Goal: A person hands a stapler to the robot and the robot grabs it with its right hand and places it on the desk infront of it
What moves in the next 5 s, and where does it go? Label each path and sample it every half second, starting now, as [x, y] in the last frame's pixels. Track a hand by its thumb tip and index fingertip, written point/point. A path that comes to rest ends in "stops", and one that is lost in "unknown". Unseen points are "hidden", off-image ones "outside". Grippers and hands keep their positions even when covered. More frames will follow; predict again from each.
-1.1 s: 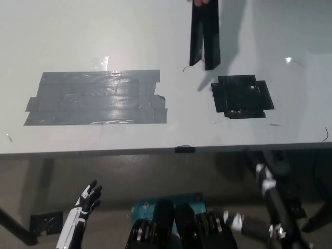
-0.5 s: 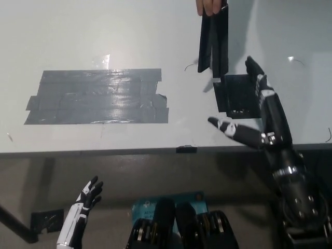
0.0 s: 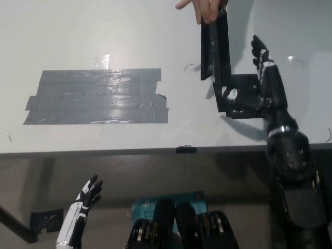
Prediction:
black stapler: [216, 48] [239, 54] [244, 53] [249, 53] [250, 50] [220, 61] [180, 108] [184, 106] [191, 108] [190, 118] [187, 132]
left robot hand: [96, 175]/[102, 181] [96, 174]/[102, 180] [97, 170]/[102, 176] [97, 168]/[102, 173] [96, 165]/[102, 171] [96, 162]/[101, 168] [97, 159]/[102, 165] [97, 157]/[102, 163] [98, 154]/[102, 159] [98, 151]/[103, 157] [97, 150]/[102, 155]
right robot hand: [214, 86]/[255, 36] [214, 61]/[257, 16] [213, 59]/[257, 17] [226, 51]/[258, 31] [231, 46]/[255, 35] [202, 62]/[220, 46] [167, 115]/[173, 92] [173, 115]/[175, 90] [183, 119]/[179, 87] [192, 131]/[181, 96] [211, 51]/[242, 16]
human hand: [224, 7]/[214, 20] [247, 13]/[237, 26] [257, 11]/[247, 21] [264, 15]/[251, 24] [278, 15]/[257, 15] outside outside outside outside outside outside

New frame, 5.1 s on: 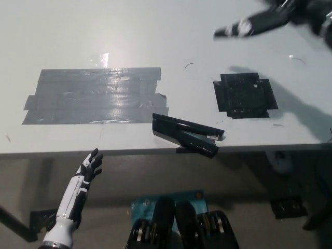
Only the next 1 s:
left robot hand: [97, 149]/[102, 155] [97, 146]/[102, 152] [96, 160]/[101, 166]
right robot hand: [215, 35]/[254, 0] [284, 91]/[331, 34] [259, 179]/[291, 106]

